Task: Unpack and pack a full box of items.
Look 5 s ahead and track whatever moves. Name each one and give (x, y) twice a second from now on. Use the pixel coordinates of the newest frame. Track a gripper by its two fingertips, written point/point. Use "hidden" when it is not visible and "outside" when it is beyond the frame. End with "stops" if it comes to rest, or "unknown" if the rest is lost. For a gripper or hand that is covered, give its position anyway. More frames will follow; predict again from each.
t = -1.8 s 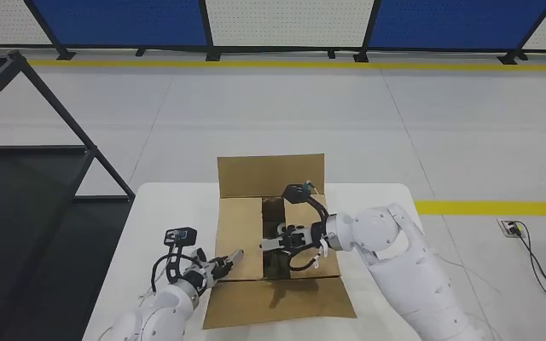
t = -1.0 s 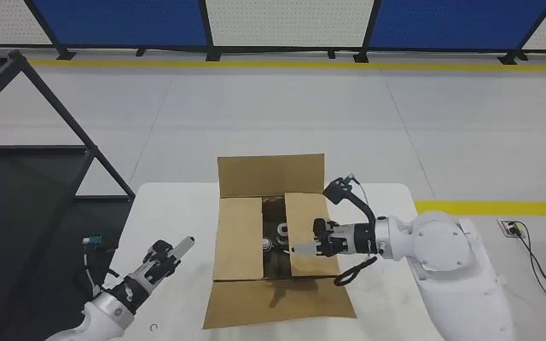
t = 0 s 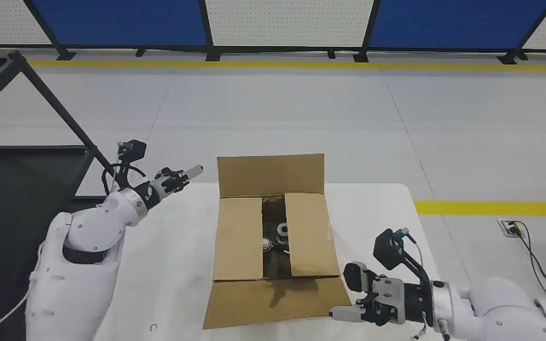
robot's left gripper: (171, 176)/(203, 168) (172, 175)/(206, 170) (201, 167)/(228, 177) (218, 166)/(241, 180) (218, 162)/(240, 179) (222, 167)/(242, 189) (226, 181)/(240, 214) (233, 201)/(241, 243) (228, 209)/(231, 245) (203, 177)/(201, 184) (207, 181)/(212, 186)
robot's right gripper: (331, 318)/(346, 272) (330, 315)/(344, 271) (370, 339)/(370, 295) outside/(359, 333) outside/(340, 314) (322, 315)/(329, 285) (301, 272)/(318, 256) (287, 250)/(311, 242) (281, 246)/(308, 242) stops

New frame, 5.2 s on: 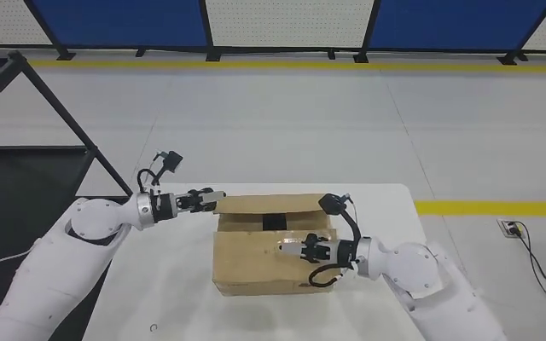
clear tape strip: hidden hidden hidden hidden hidden (344, 252) (345, 253) (348, 253) (361, 246) (366, 236) (370, 227)
robot's left gripper: (214, 197)/(224, 194) (225, 215)/(234, 211) (229, 224)/(235, 214) (231, 228)/(240, 217) (232, 230)/(243, 220) stops
robot's right gripper: (280, 247)/(308, 243) (276, 243)/(305, 242) (273, 238)/(303, 240) (279, 230)/(305, 233) (354, 227)/(360, 249) (360, 233)/(365, 258) (363, 269)/(361, 295) (356, 259)/(349, 285) (383, 235)/(368, 257) (411, 213)/(390, 231) (399, 195)/(390, 217)

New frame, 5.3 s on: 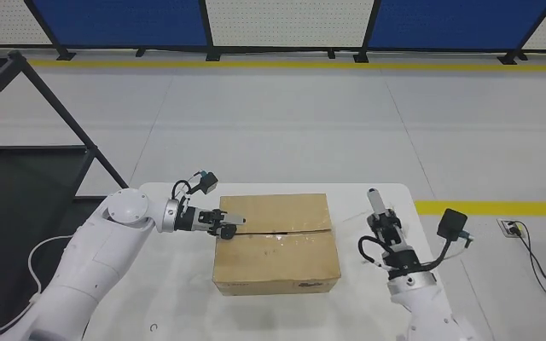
clear tape strip: (372, 222) (341, 217) (323, 208) (311, 205) (301, 206) (297, 220) (297, 221) (293, 226) (288, 232) (284, 235) (281, 236)
robot's right gripper: (371, 189)/(379, 212) (297, 193)/(334, 211) (270, 179)/(317, 200) (260, 178)/(307, 199) (249, 172)/(298, 189) (250, 172)/(299, 189) (250, 172)/(299, 189) (251, 179)/(297, 196) (285, 182)/(309, 220) (285, 192)/(311, 231) (285, 195)/(310, 233)

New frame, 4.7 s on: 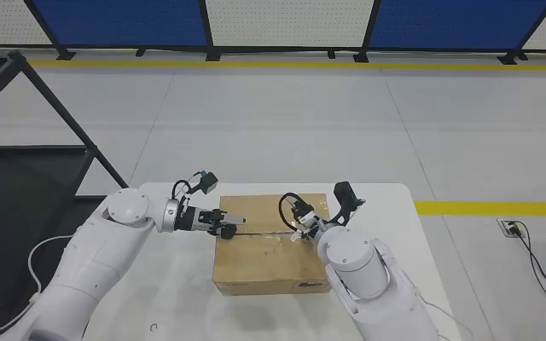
robot's left gripper: (233, 229)/(244, 219) (233, 229)/(244, 219) (233, 227)/(245, 215) (220, 220)/(228, 201) (218, 208)/(215, 191) (236, 227)/(243, 213) (236, 231)/(249, 216) (232, 228)/(243, 213) (228, 229)/(234, 213) (221, 233)/(222, 220) (225, 232)/(225, 219)
robot's right gripper: (286, 192)/(310, 230) (284, 195)/(309, 233) (284, 193)/(309, 232) (285, 192)/(309, 231) (285, 193)/(309, 232) (284, 191)/(307, 229) (281, 191)/(302, 230) (277, 189)/(297, 227) (250, 192)/(263, 232) (237, 195)/(253, 233) (248, 198)/(265, 237)

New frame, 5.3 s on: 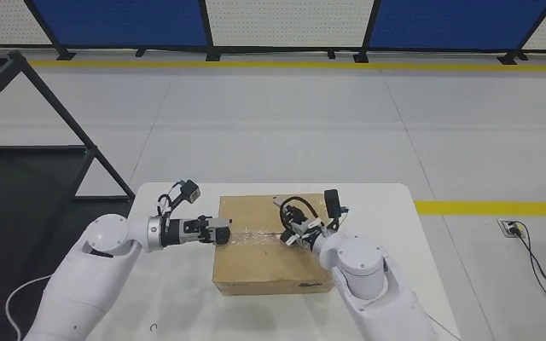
robot's left gripper: (228, 233)/(229, 220) (228, 232)/(230, 219) (233, 218)/(229, 209) (261, 226)/(266, 220) (261, 229)/(261, 229) (253, 227)/(253, 227) (244, 225)/(244, 224) (235, 226)/(235, 226) (213, 202)/(213, 202) (215, 205)/(215, 205) (215, 201)/(215, 200)
robot's right gripper: (274, 195)/(287, 234) (322, 188)/(328, 229) (329, 182)/(330, 223) (332, 188)/(331, 203) (336, 197)/(336, 198) (336, 197)/(336, 198) (335, 196)/(335, 197) (323, 199)/(323, 202) (285, 224)/(285, 224) (304, 230)/(305, 230) (347, 210)/(347, 217)

